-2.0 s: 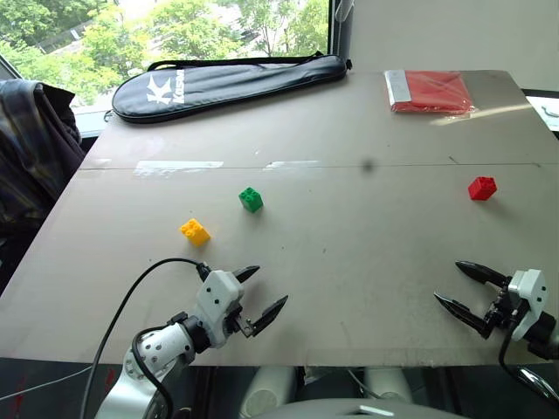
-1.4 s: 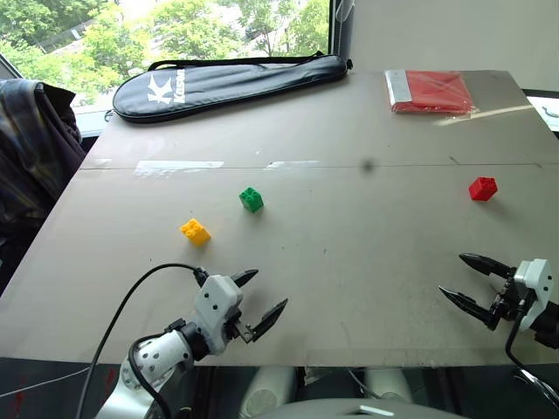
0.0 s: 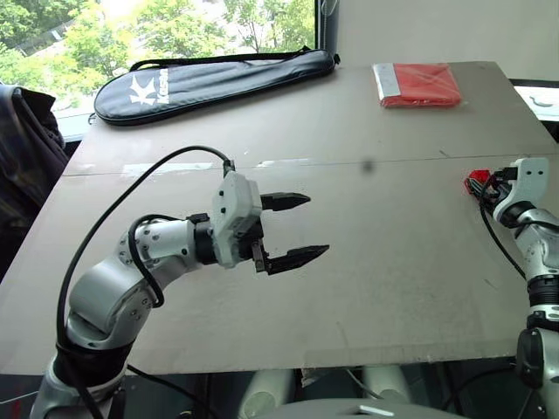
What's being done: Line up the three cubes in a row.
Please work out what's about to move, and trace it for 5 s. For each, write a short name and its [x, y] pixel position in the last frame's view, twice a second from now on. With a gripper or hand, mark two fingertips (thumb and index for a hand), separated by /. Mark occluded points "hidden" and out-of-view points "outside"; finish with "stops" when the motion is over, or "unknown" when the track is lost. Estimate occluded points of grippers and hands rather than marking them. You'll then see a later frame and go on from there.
red toy brick: [477, 182] [452, 205] [408, 242] [397, 246] [393, 248] [394, 248] [398, 246] stops
green toy brick: hidden hidden [238, 199] [238, 199] [238, 199] [240, 199] [247, 196] [247, 196] hidden [249, 196] [251, 197]
yellow toy brick: hidden hidden [182, 235] [182, 235] [183, 235] [184, 234] [191, 229] stops
left gripper: [311, 199]/[330, 245] [315, 212]/[331, 259] [309, 231]/[319, 280] [300, 245]/[308, 295] [294, 245]/[304, 294] [272, 226]/[296, 261] [227, 201]/[266, 209] [227, 196]/[271, 200] [230, 188]/[270, 191] [238, 189]/[275, 203] [239, 191]/[276, 207]
right gripper: [484, 176]/[467, 179] [454, 197]/[442, 208] [403, 229]/[400, 252] [390, 233]/[393, 256] [389, 226]/[398, 265] [420, 204]/[420, 246] [452, 196]/[445, 238] [457, 195]/[446, 235] [456, 195]/[444, 237] [453, 194]/[440, 235] [449, 190]/[438, 233]
human hand: outside outside outside outside outside [537, 108]/[542, 117] [512, 90]/[517, 100] [527, 109]/[532, 119] outside outside outside

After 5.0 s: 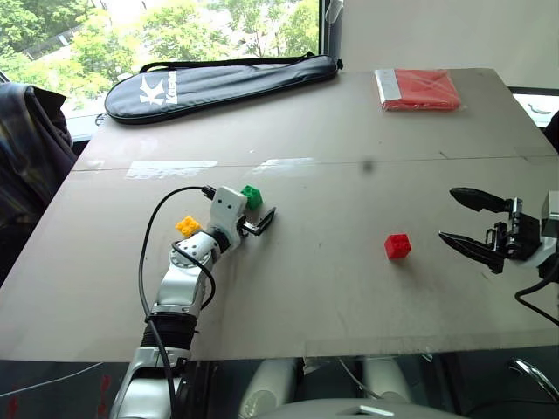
green toy brick: [251, 197] [263, 205] [336, 238] [351, 245] [352, 245] [351, 245] [348, 245] [355, 246] stops
yellow toy brick: [190, 230] [190, 230] [190, 230] [190, 230] [190, 230] [189, 230] [179, 234] [193, 228] [191, 229] [194, 230] [215, 233]
left gripper: [239, 191]/[276, 207] [258, 202]/[275, 209] [336, 230]/[344, 249] [350, 235]/[356, 256] [351, 236]/[357, 257] [351, 231]/[355, 265] [309, 178]/[328, 216] [140, 211]/[183, 216] [169, 237]/[209, 241] [186, 228]/[215, 236] [213, 229]/[234, 236]
right gripper: [449, 190]/[438, 233] [449, 189]/[438, 231] [457, 222]/[447, 263] [461, 235]/[449, 276] [461, 233]/[447, 273] [461, 233]/[446, 273] [453, 219]/[441, 264] [433, 206]/[429, 252] [431, 214]/[429, 259] [437, 213]/[432, 257] [439, 213]/[433, 258]

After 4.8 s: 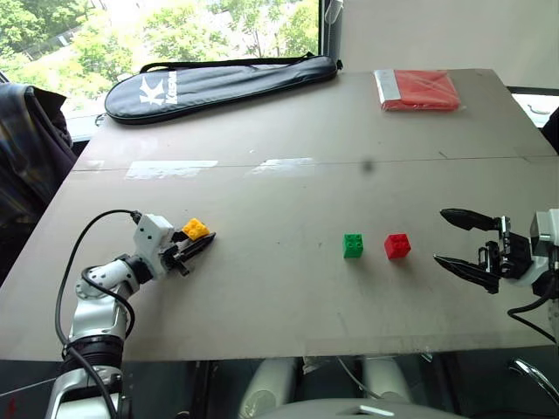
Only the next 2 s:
yellow toy brick: [196, 231] [243, 235] [303, 243] [307, 247] [301, 248]
left gripper: [194, 230]/[217, 232] [243, 228]/[261, 242] [307, 232]/[317, 254] [319, 238]/[319, 264] [300, 228]/[305, 264]
right gripper: [439, 212]/[433, 256] [438, 214]/[432, 260] [428, 229]/[426, 279] [427, 231]/[424, 282] [430, 239]/[425, 287]

